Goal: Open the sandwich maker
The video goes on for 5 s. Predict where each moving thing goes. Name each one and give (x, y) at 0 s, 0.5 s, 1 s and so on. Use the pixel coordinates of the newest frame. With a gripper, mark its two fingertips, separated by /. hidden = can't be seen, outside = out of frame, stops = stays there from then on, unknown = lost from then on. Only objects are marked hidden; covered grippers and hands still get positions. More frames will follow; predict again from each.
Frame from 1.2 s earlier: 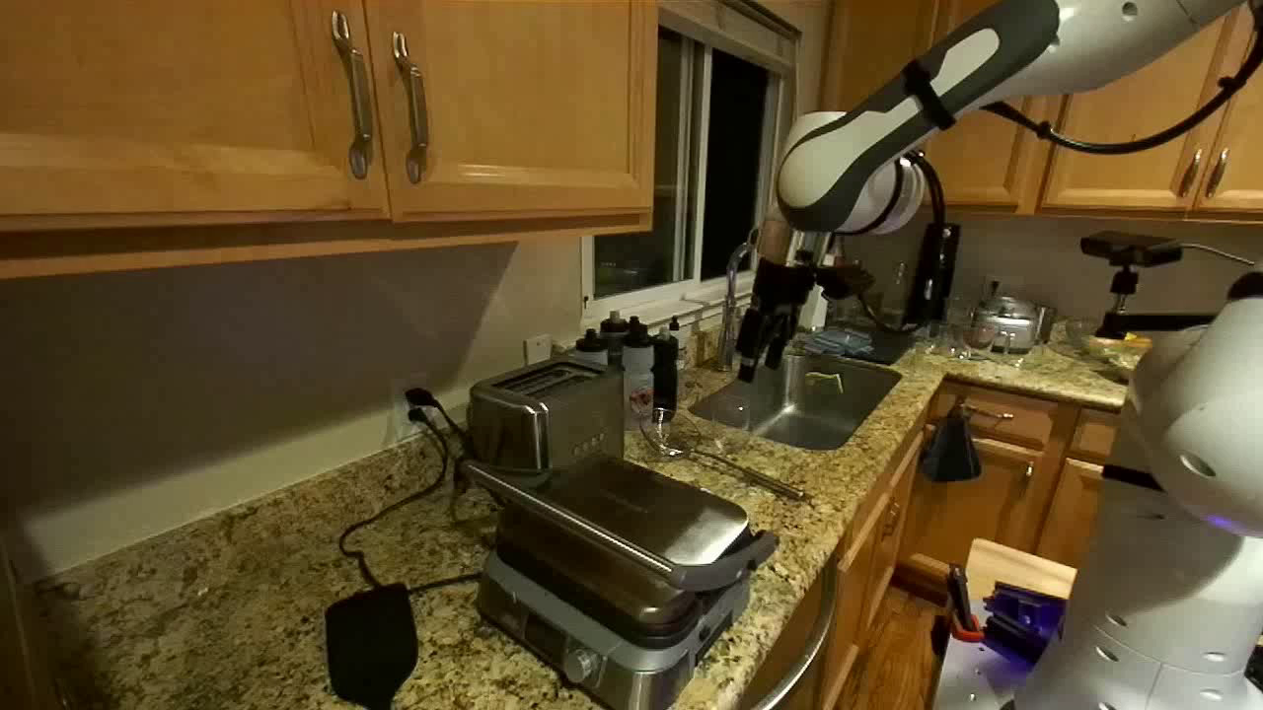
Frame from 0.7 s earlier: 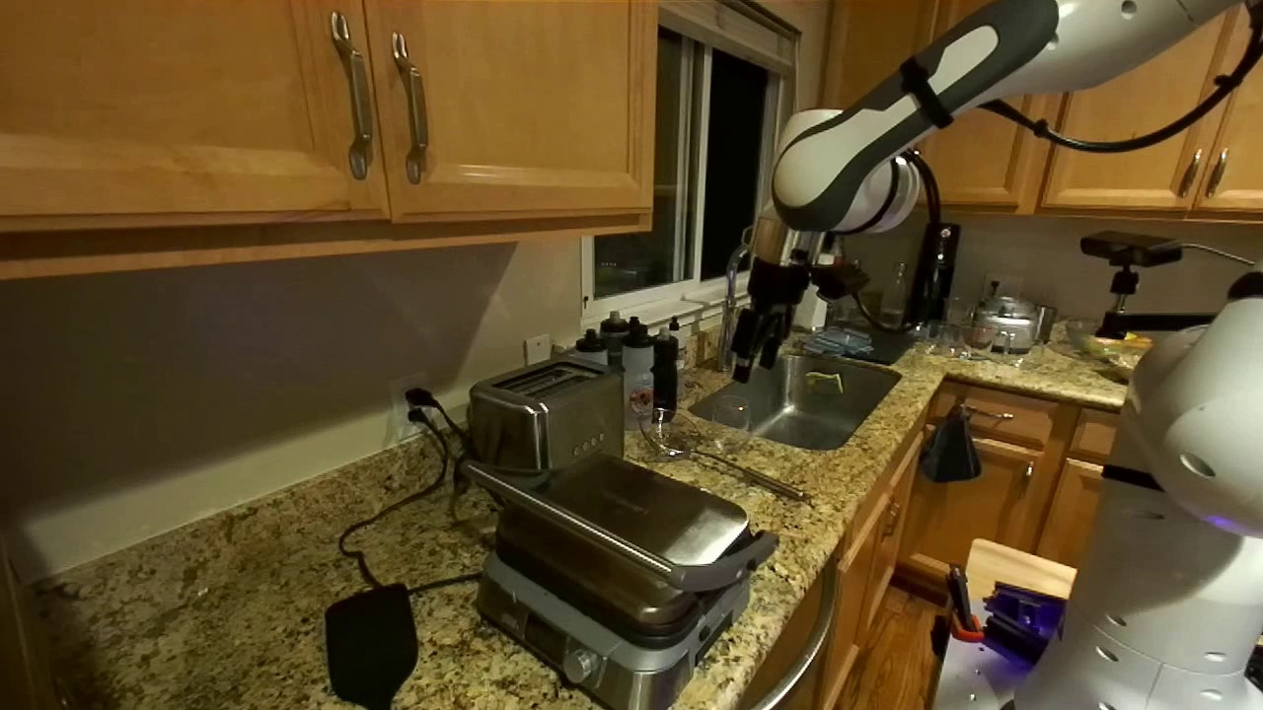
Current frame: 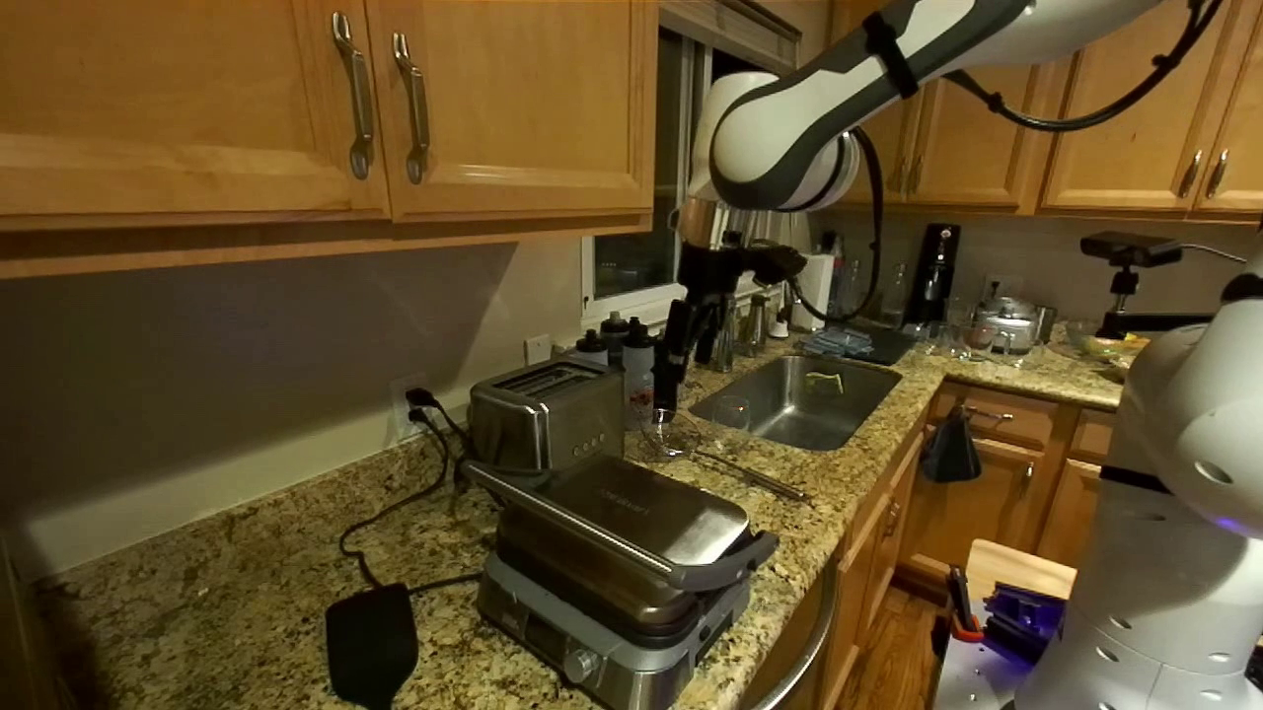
gripper: (703, 360)/(679, 378) (680, 372)/(658, 392) (665, 378)/(636, 398) (618, 431)/(574, 459) (595, 470)/(546, 499) (582, 488)/(532, 517) (573, 520)/(542, 539) (556, 538)/(549, 542) (555, 539)/(550, 542) (555, 538)/(550, 541) (570, 494)/(566, 496)

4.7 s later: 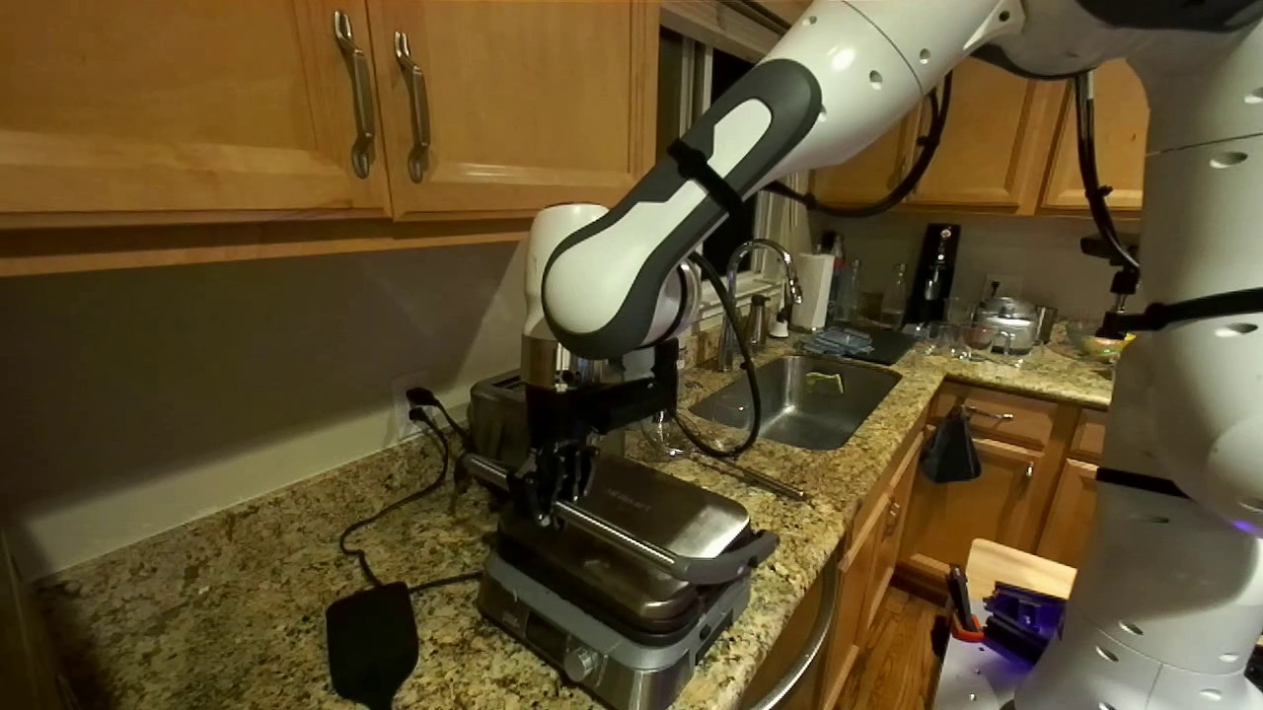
silver sandwich maker: (616, 570) (616, 548) (626, 538) (637, 528) (639, 527) stops
gripper: (556, 533)/(551, 537) (585, 461)/(581, 464) (653, 373)/(649, 375) (699, 353)/(696, 355) (701, 353)/(698, 355) (708, 354)/(704, 355) (729, 363)/(726, 364) (738, 373)/(735, 375) (739, 377)/(733, 380) (745, 352)/(728, 363) (756, 315)/(730, 329)

